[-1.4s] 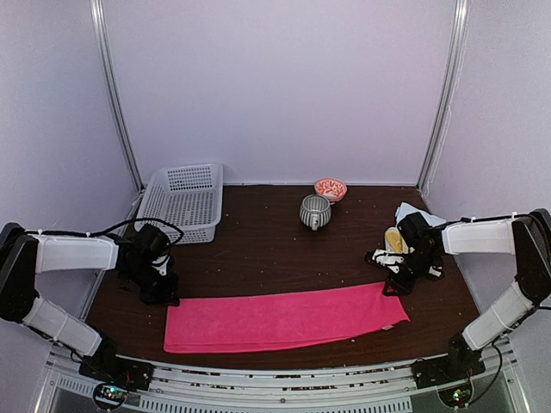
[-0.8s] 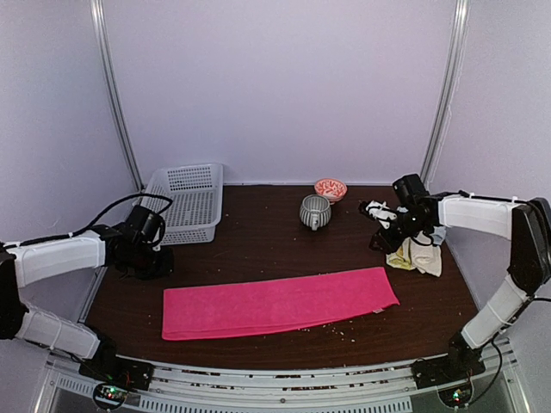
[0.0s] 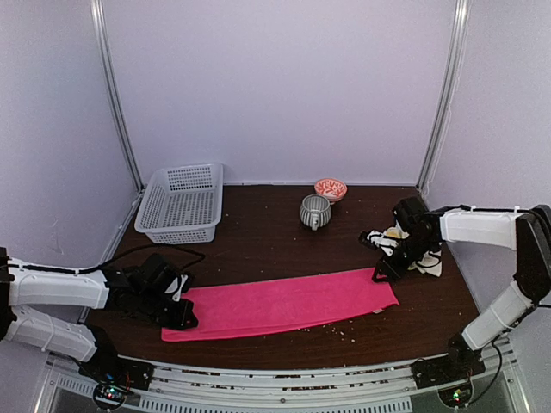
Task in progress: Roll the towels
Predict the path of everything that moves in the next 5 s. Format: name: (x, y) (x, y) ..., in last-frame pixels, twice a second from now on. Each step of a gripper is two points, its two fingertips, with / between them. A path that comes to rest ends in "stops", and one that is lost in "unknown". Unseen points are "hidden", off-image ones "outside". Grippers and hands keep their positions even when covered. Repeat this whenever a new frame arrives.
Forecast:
pink towel: (276, 305) (272, 300) (269, 295) (268, 292) (269, 292) (271, 292) (293, 279) (285, 283) (276, 286) (266, 290) (257, 294)
robot's left gripper: (196, 324)/(197, 324) (194, 322)/(194, 322) (193, 299)/(203, 298) (193, 302)/(203, 301) (192, 301)/(202, 301) (190, 304)/(199, 304) (188, 307)/(198, 306) (186, 314)/(195, 313) (190, 311)/(199, 310) (187, 314)/(195, 313) (185, 315)/(192, 314)
robot's right gripper: (373, 279)/(378, 272) (362, 274)/(367, 267) (356, 252)/(364, 242) (362, 259)/(372, 253) (363, 259)/(369, 255) (366, 254)/(367, 254) (379, 223)/(379, 222) (349, 232)/(349, 232) (321, 251)/(321, 250) (285, 260)/(286, 260) (248, 281)/(249, 281)

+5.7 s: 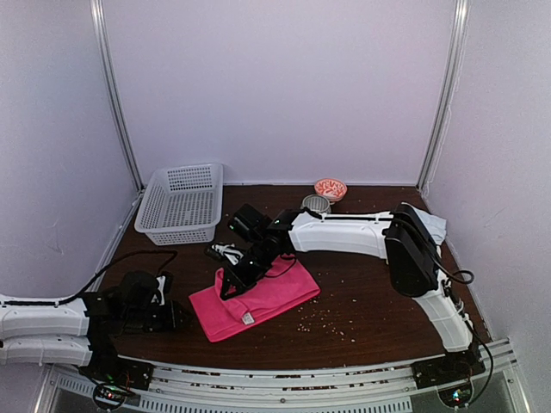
pink towel: (253, 296) (246, 299) (244, 300) (242, 301) (239, 302) (239, 302) (240, 302) (240, 302) (257, 296) (283, 284) (291, 281)
robot's left gripper: (186, 318)/(193, 316) (187, 318)/(193, 317) (186, 319)/(191, 318) (185, 320)/(191, 319) (185, 320)/(190, 319) (184, 321)/(189, 320) (172, 293)/(176, 291) (199, 289)/(203, 288) (210, 303)/(215, 303) (239, 273)/(245, 273) (254, 273)/(260, 273)
robot's right gripper: (223, 297)/(223, 297) (213, 301)/(213, 301) (206, 303)/(207, 303) (199, 304)/(199, 304) (198, 310)/(199, 310) (191, 312)/(197, 309) (199, 309)/(204, 304) (251, 248)/(255, 245) (262, 275)/(265, 273) (313, 260)/(317, 257) (313, 269)/(316, 266)

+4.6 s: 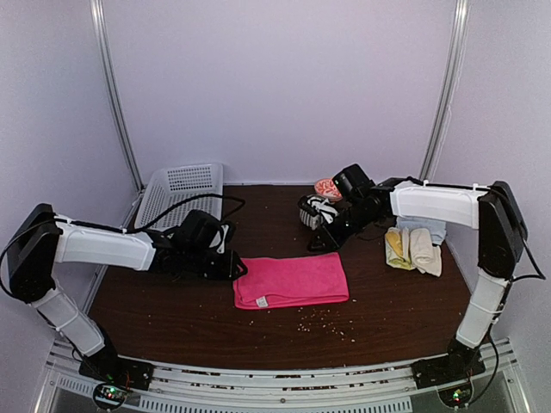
robot's left gripper: (240, 271)/(247, 271) (260, 284)/(266, 284) (235, 306)/(241, 306) (235, 298)/(237, 298) (249, 293)/(250, 293) (242, 297)/(248, 297) (239, 302)/(246, 301) (248, 298)/(251, 298) (244, 291)/(245, 291) (235, 298)/(235, 298) (230, 304)/(234, 304)
robot's right gripper: (309, 249)/(314, 245) (313, 276)/(315, 273) (314, 281)/(316, 278) (315, 281)/(317, 278) (315, 282)/(317, 279) (315, 281)/(317, 279) (315, 283)/(317, 280) (315, 283)/(317, 280) (314, 284)/(317, 281) (315, 276)/(318, 272) (319, 279)/(323, 275)

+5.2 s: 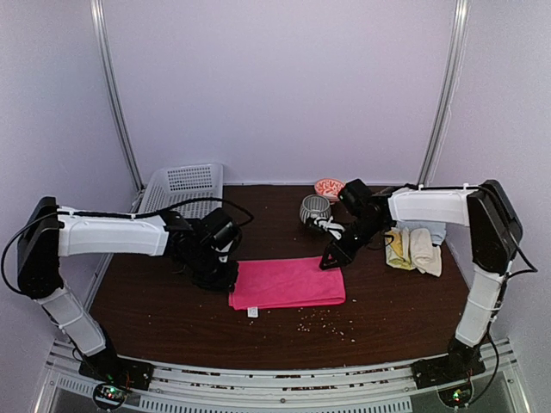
robot's left gripper: (228, 288)/(233, 289) (244, 270)/(246, 271) (244, 277)/(244, 277) (248, 269)/(248, 269) (275, 241)/(277, 242) (269, 248)/(269, 248) (281, 256)/(282, 256) (287, 252)/(293, 255) (285, 293)/(286, 294) (277, 320)/(277, 320) (265, 306)/(274, 324)
robot's right gripper: (322, 266)/(325, 261) (330, 217)/(347, 200) (330, 258)/(339, 248) (333, 271)/(339, 264) (331, 320)/(332, 313) (348, 314)/(349, 307) (346, 284)/(349, 275) (350, 278)/(353, 267) (351, 281)/(354, 270) (352, 285)/(354, 276) (345, 277)/(347, 267)

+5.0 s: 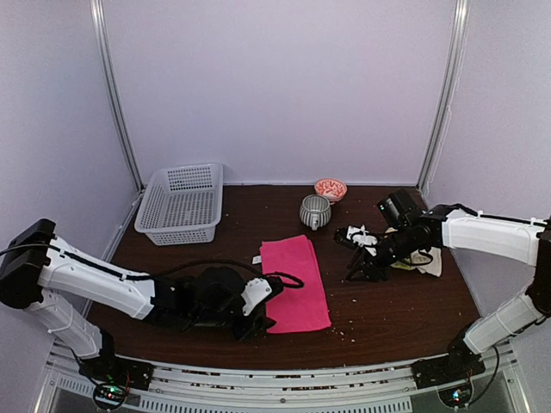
pink towel: (294, 286) (294, 286) (294, 286) (294, 286) (294, 286) (294, 286) (288, 288) (285, 293) (283, 298) stops
robot's left gripper: (264, 304)/(274, 321) (277, 320)/(281, 339) (283, 329)/(285, 342) (285, 321)/(287, 335) (281, 324)/(283, 335) (281, 325)/(282, 332) (281, 332)/(281, 333) (277, 335)/(277, 335) (279, 346)/(279, 346) stops
robot's right gripper: (346, 278)/(348, 269) (341, 272)/(343, 261) (340, 275)/(342, 264) (339, 280)/(341, 269) (337, 286)/(339, 275) (327, 273)/(330, 265) (311, 266)/(316, 258) (321, 256)/(328, 246) (353, 271)/(355, 253) (337, 324)/(332, 303) (315, 345)/(309, 323)

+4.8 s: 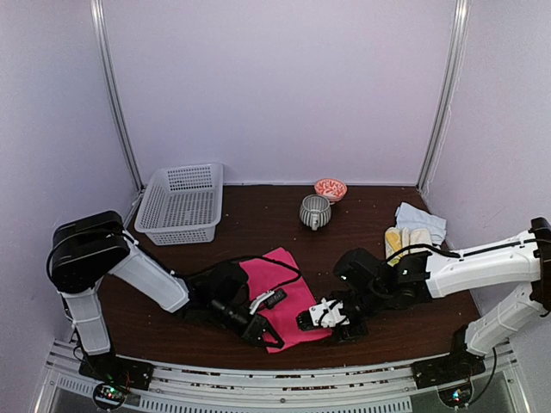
robot's left gripper: (282, 345)/(282, 345) (278, 347)/(278, 347) (274, 349)/(274, 349) (259, 325)/(262, 329) (298, 326)/(300, 349) (287, 335)/(287, 353) (291, 332)/(291, 344) (294, 337)/(294, 339) (294, 328)/(294, 329) (293, 334)/(294, 335) (293, 334)/(294, 334)
robot's right gripper: (323, 342)/(316, 320) (308, 348)/(303, 331) (301, 340)/(301, 339) (299, 337)/(299, 336) (298, 336)/(298, 336) (298, 337)/(298, 337) (299, 338)/(299, 337) (309, 300)/(308, 298) (365, 228)/(362, 213) (331, 331)/(327, 316) (308, 342)/(303, 324)

